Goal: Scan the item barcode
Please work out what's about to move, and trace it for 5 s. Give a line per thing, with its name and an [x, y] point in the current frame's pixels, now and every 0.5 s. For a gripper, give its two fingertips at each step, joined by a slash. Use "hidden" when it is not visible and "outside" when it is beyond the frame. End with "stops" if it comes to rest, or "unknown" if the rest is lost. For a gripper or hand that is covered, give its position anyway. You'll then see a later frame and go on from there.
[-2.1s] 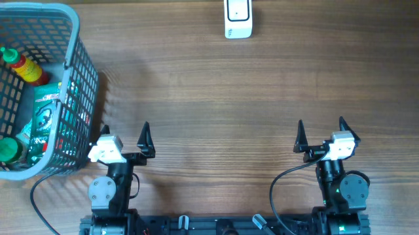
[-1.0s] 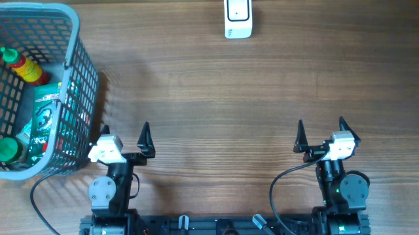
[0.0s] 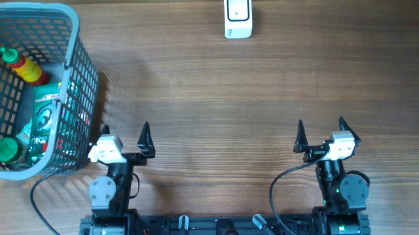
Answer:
small jar with green lid: [12, 151] [12, 151] [12, 151] hidden [12, 151] hidden hidden hidden hidden hidden [5, 61]
robot's left gripper: [108, 126]/[142, 124] [99, 118]/[136, 118] [83, 93]/[125, 90] [14, 88]/[50, 55] outside [5, 164]/[14, 130] outside/[9, 133] [7, 170]/[17, 138] [6, 164]/[12, 146] outside outside

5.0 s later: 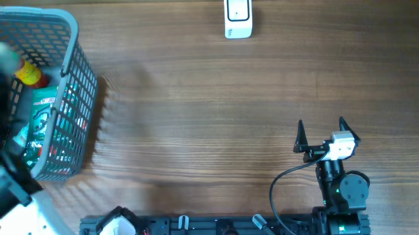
small jar with green lid: [5, 61] hidden hidden hidden [196, 116] stops
green 3M glove package: [48, 127] [48, 127] [48, 127] [48, 127] [48, 127] [48, 127] [48, 127] [48, 127] [46, 126] [44, 125] [16, 106]
light teal wipes packet: [31, 136] hidden [31, 136] hidden hidden hidden hidden [31, 136] hidden hidden [54, 129]
slim red sachet: [81, 123] [81, 123] [81, 123] [81, 123] [81, 123] [81, 123] [81, 123] [81, 123] hidden hidden [72, 123]
robot's left gripper: outside [145, 98]/[160, 85] [194, 119]/[206, 107] [187, 120]/[210, 101] [51, 66]/[75, 23] outside [1, 140]/[26, 112] [19, 137]/[45, 116] [46, 116]/[61, 111] [49, 112]/[49, 112] outside

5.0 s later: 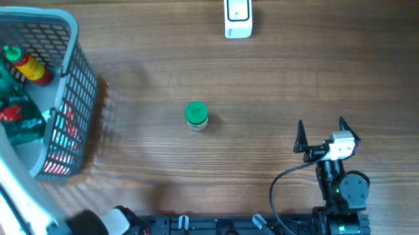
green 3M glove package: [16, 106] [108, 57] [235, 97] [256, 135] [261, 145] stops
robot's left gripper: outside [99, 29]/[99, 29] [240, 83]/[240, 83] [260, 121]/[260, 121] [238, 89]/[266, 93] [144, 32]/[185, 25] [8, 110]/[25, 71] [30, 144]/[40, 112] [25, 140]/[49, 116] [45, 134]/[70, 122] [53, 132]/[59, 130]

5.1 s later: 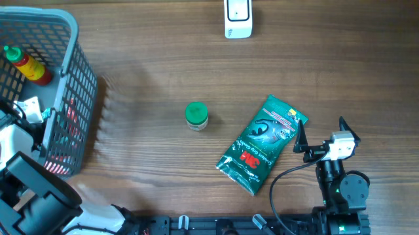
light teal wipes packet: [54, 129] [83, 87] [134, 57] [244, 115] [257, 129] stops
robot's left gripper: [53, 131]/[57, 130] outside [136, 67]/[139, 69] [244, 128]/[245, 131] [247, 125]/[261, 134] [240, 92]/[270, 104] [163, 42]/[205, 50] [9, 96]/[26, 59] [46, 144]/[51, 111] [62, 161]/[69, 132] [61, 161]/[62, 156]

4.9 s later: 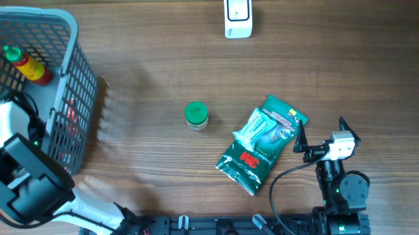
small red and white box: hidden hidden [46, 91] hidden hidden [216, 145] [214, 147] stops
robot's left gripper: [60, 161]/[64, 146] [55, 155]/[55, 154] [36, 93]/[36, 93] [150, 122]/[151, 121] [213, 154]/[213, 154] [228, 144]/[228, 144] [220, 149]/[220, 149] [203, 153]/[231, 144] [203, 150]/[234, 141] [91, 56]/[129, 33] outside

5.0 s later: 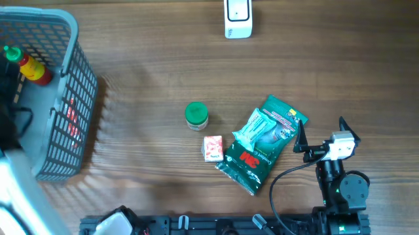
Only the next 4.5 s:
slim red sachet: [72, 123] [72, 123] [72, 123] [72, 123] [71, 124] [66, 126] [61, 128] [53, 127] [38, 116] [24, 106]
robot's left gripper: outside [40, 122]/[59, 93] [57, 134]/[76, 108] [48, 141]/[70, 117] [54, 135]/[78, 113] [51, 145]/[76, 123] [46, 151]/[67, 127] [51, 127]/[56, 121] [59, 132]/[59, 132] [20, 98]/[20, 98]

